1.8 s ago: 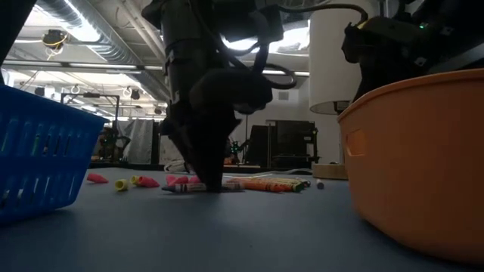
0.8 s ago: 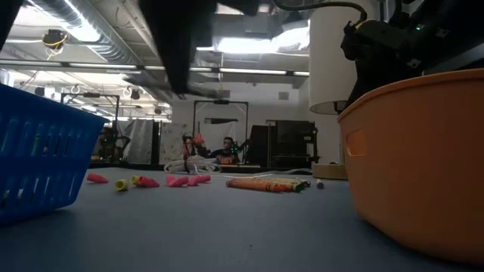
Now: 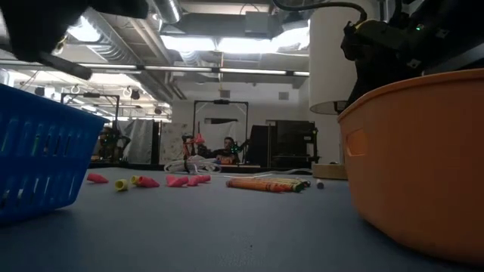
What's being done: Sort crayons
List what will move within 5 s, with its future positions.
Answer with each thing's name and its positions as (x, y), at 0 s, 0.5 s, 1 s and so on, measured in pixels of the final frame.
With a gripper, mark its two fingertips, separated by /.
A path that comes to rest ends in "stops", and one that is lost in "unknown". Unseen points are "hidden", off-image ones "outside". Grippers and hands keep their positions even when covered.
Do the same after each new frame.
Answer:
gray crayon: (47, 60) (29, 48) hidden hidden hidden hidden hidden hidden hidden hidden hidden
orange crayon: (256, 186) (256, 186) (256, 186) (256, 186) (256, 186) (247, 185) (239, 184) (231, 184) (161, 99) hidden hidden
robot's left gripper: (34, 61)/(34, 61) (2, 49)/outside (79, 64)/(58, 57) (242, 90)/(235, 88) (246, 156)/(241, 158) (239, 186)/(235, 188) (229, 195)/(228, 195) (215, 183)/(215, 183) (156, 100)/(156, 100) (30, 79)/(30, 79) outside

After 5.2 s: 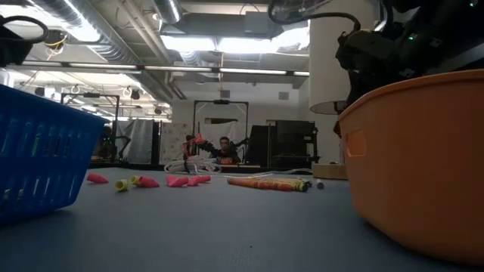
pale purple crayon: (320, 184) (320, 184) (320, 184) (320, 184) (323, 184) (329, 184) (334, 184) (333, 177) (290, 116) (193, 27) (125, 10)
robot's left gripper: outside outside outside/(0, 122) (20, 102)/(25, 99) (33, 97)/(38, 93) stops
robot's right gripper: (337, 126)/(342, 130) (310, 120)/(317, 124) (308, 124)/(316, 129) (314, 159)/(323, 163) (314, 163)/(323, 167) (313, 178)/(323, 181) (319, 181)/(322, 182) (320, 177)/(320, 177) (268, 108)/(268, 109) (213, 21)/(214, 23) outside

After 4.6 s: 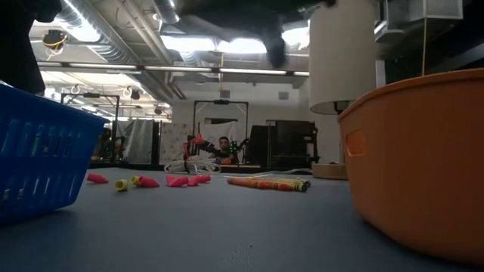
pale purple crayon: (174, 9) (113, 11) (64, 12) hidden hidden hidden hidden hidden hidden hidden hidden
red crayon: (259, 183) (259, 183) (259, 183) (259, 183) (259, 183) (259, 183) (259, 183) (259, 183) (259, 183) (255, 183) (249, 182)
yellow crayon: (278, 184) (278, 184) (278, 184) (278, 184) (278, 184) (278, 184) (278, 184) (278, 184) (278, 184) (283, 184) (290, 183)
green crayon: (284, 181) (284, 181) (284, 181) (284, 181) (284, 181) (284, 181) (284, 181) (284, 181) (284, 181) (290, 181) (299, 181)
white crayon: (290, 181) (290, 181) (290, 181) (290, 181) (290, 181) (290, 181) (290, 181) (290, 181) (290, 181) (303, 181) (323, 181)
robot's left gripper: (34, 96)/(39, 91) (35, 95)/(40, 90) (35, 95)/(40, 90) (36, 95)/(41, 90) (122, 60)/(123, 53) (205, 47)/(203, 40) (251, 83)/(248, 79) (245, 162)/(242, 162) (243, 174)/(239, 175) (236, 192)/(232, 193) (232, 194)/(232, 194)
robot's right gripper: (185, 4)/(186, 6) outside outside outside outside (296, 16)/(297, 24) (335, 81)/(335, 82) (323, 76)/(325, 78) (314, 71)/(316, 74) (307, 67)/(310, 71) (333, 77)/(334, 78)

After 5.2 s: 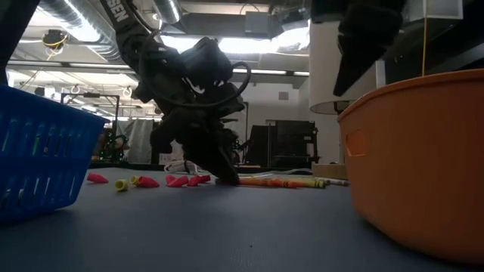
red crayon: (247, 182) (208, 134) (64, 86) hidden hidden hidden hidden hidden hidden hidden hidden
robot's left gripper: (232, 190)/(232, 190) (200, 135)/(200, 135) (63, 92)/(63, 92) outside outside outside outside outside outside outside (65, 68)/(67, 63)
robot's right gripper: (338, 88)/(339, 88) (330, 126)/(333, 125) (298, 124)/(305, 125) (297, 138)/(304, 139) (291, 134)/(298, 135) (291, 135)/(298, 135) (289, 161)/(297, 160) (289, 167)/(297, 167) (289, 175)/(297, 174) (289, 176)/(292, 175) (289, 174)/(290, 174)

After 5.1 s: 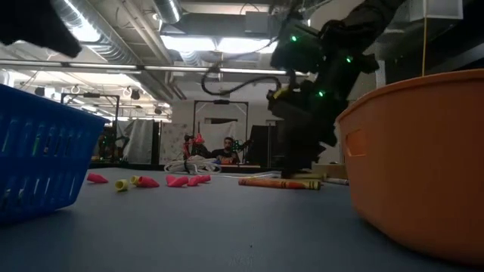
red-orange crayon: (271, 184) (262, 185) stops
green crayon: (302, 176) (289, 178) (271, 177) (268, 176) (267, 176) (267, 176) (264, 176) (264, 176) (268, 177) (270, 177) (270, 164)
robot's left gripper: (77, 58)/(78, 52) (98, 47)/(98, 42) (110, 55)/(110, 52) stops
robot's right gripper: (286, 170)/(286, 170) (268, 126)/(268, 127) (268, 133)/(270, 134) (272, 138)/(276, 139) (278, 161)/(280, 161) (275, 171)/(277, 170) (265, 167)/(267, 166) (257, 162)/(258, 161) (263, 177)/(263, 176) (264, 179)/(264, 179) (259, 158)/(259, 158)

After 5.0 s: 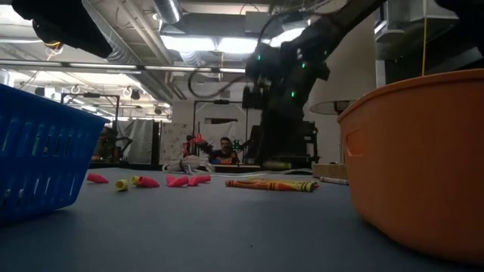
red-orange crayon: (259, 185) (259, 185) (259, 185) (259, 185) (259, 185) (259, 185) (259, 185) (259, 185) (259, 185) (259, 183) (250, 168)
green crayon: (270, 164) (281, 92) (418, 23) hidden hidden hidden hidden hidden hidden hidden hidden
robot's left gripper: (110, 57)/(110, 53) (116, 52)/(117, 48) (120, 47)/(122, 42) (170, 32)/(171, 27) (253, 45)/(253, 36) (267, 123)/(269, 120) (244, 169)/(244, 169) (241, 171)/(240, 172) (234, 190)/(233, 193) (231, 194)/(231, 194) (225, 173)/(225, 173)
robot's right gripper: (259, 158)/(259, 158) (263, 80)/(263, 82) outside outside outside outside outside outside outside outside outside/(437, 36)

